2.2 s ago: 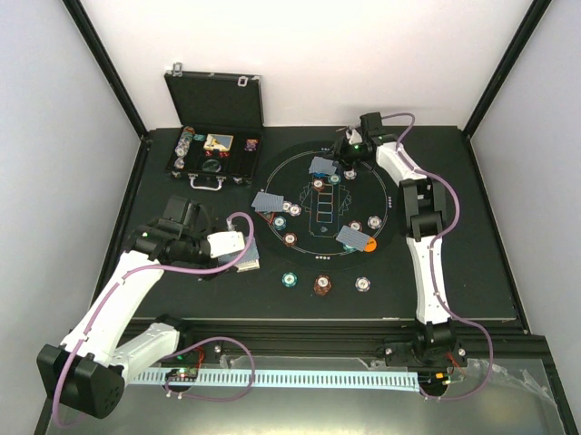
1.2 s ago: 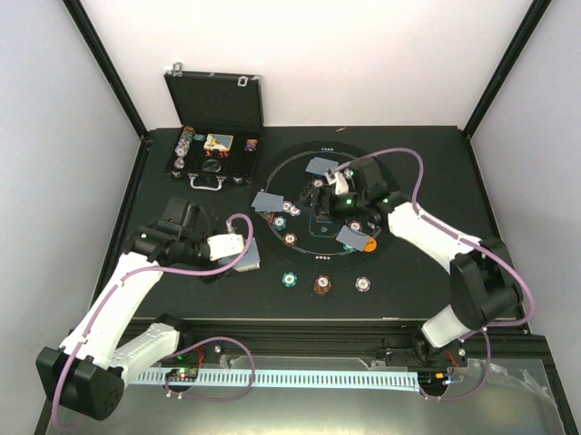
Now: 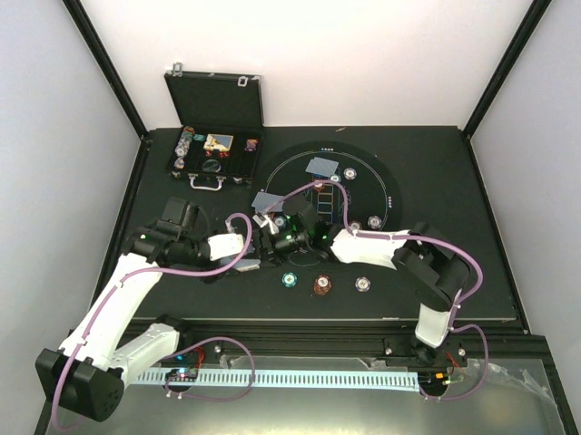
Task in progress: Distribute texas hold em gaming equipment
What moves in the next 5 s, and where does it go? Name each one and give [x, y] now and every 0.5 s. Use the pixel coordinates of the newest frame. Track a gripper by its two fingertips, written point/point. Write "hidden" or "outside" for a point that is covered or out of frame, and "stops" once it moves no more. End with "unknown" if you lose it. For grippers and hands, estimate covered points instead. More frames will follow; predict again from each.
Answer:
blue-backed playing card: [241, 252] [259, 249] [277, 243] [329, 235] [341, 239] [341, 243] [341, 243] hidden hidden hidden [341, 243]
red number playing card: hidden [240, 253] [240, 253] [240, 254] [240, 254] [240, 254] [240, 254] [240, 254] [240, 252] [254, 250] [276, 242]
right gripper: [242, 249]/[244, 255] [252, 247]/[253, 250] [269, 241]/[270, 244] [324, 233]/[325, 235] [350, 235]/[351, 240] [349, 229]/[352, 237] [283, 238]/[287, 247] [249, 247]/[252, 255] [242, 250]/[243, 254] [250, 247]/[251, 250] [269, 240]/[270, 242]

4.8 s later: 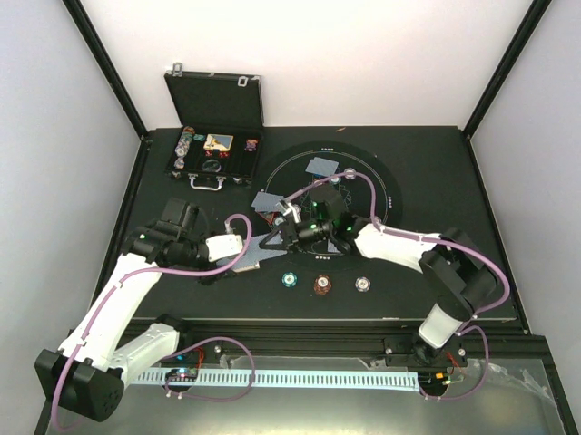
red number playing card: [266, 247] [295, 220] [310, 192] hidden hidden hidden [310, 211] [309, 210] stops
right gripper: [259, 245]/[260, 247] [290, 219]/[291, 221] [308, 206]/[309, 207] [306, 229]/[308, 230] [304, 237]/[306, 238] [302, 242]/[303, 243] [310, 239]/[312, 240] [316, 233]/[319, 234] [310, 227]/[315, 228] [303, 219]/[310, 222] [306, 215]/[313, 220]

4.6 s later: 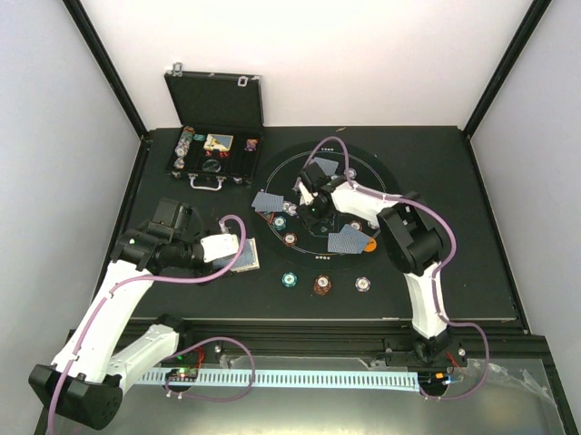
red face playing card: [232, 254] [232, 254] [232, 251] [231, 251] [231, 251] [233, 251] [234, 250] [235, 250] [248, 247] [259, 245] [278, 228]
right gripper: [303, 220]/[311, 224] [307, 213]/[314, 219] [305, 208]/[311, 215] [303, 208]/[309, 215] [281, 215]/[285, 225] [256, 237]/[261, 247] [241, 247]/[245, 256] [239, 248]/[241, 252] [245, 247]/[246, 250] [253, 244]/[254, 247] [275, 226]/[276, 229]

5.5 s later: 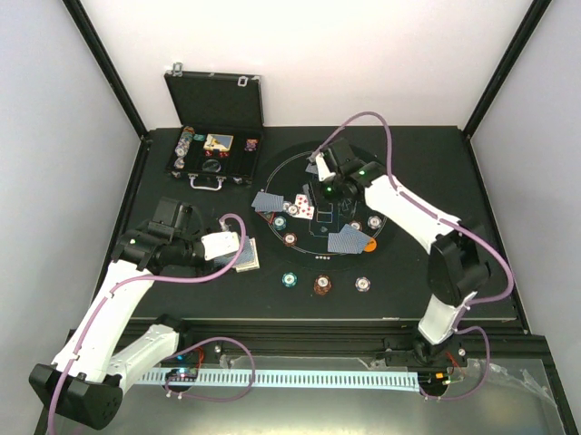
red face playing card: [309, 193] hidden [320, 205] [318, 206] [317, 208] [319, 208] [318, 208] [318, 208] hidden hidden [318, 208]
right gripper: [311, 192]/[312, 194] [310, 225]/[311, 226] [306, 235]/[309, 235] [318, 212]/[322, 217] [323, 201]/[327, 207] [319, 199]/[323, 204] [315, 195]/[321, 201] [312, 185]/[317, 193] [275, 214]/[279, 223] [246, 240]/[249, 249] [238, 248]/[241, 255]

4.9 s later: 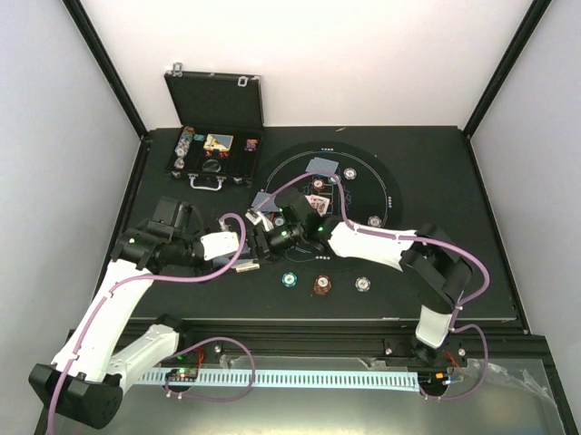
red face playing card: [233, 250] [242, 248] [250, 247] [257, 245] [263, 245] [282, 234] [316, 190] [330, 198] hidden hidden [330, 201]
right gripper: [237, 248]/[241, 256] [242, 247]/[244, 252] [247, 246]/[248, 249] [253, 244]/[254, 247] [259, 244]/[260, 246] [278, 233]/[279, 236] [317, 197]/[319, 198] [315, 227]/[318, 228] [308, 223]/[314, 227] [294, 218]/[302, 225] [271, 225]/[275, 235]

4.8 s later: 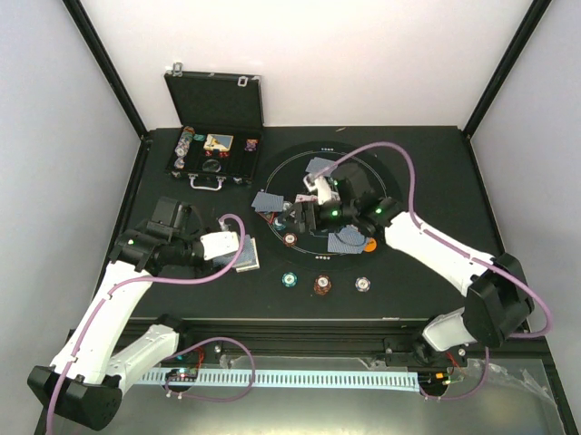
right gripper: [278, 217]/[282, 227] [257, 240]/[261, 249] [242, 247]/[246, 256] [243, 245]/[246, 254] [246, 244]/[249, 251] [246, 241]/[249, 248] [245, 242]/[248, 250] [244, 242]/[248, 251] [245, 243]/[249, 250] stops

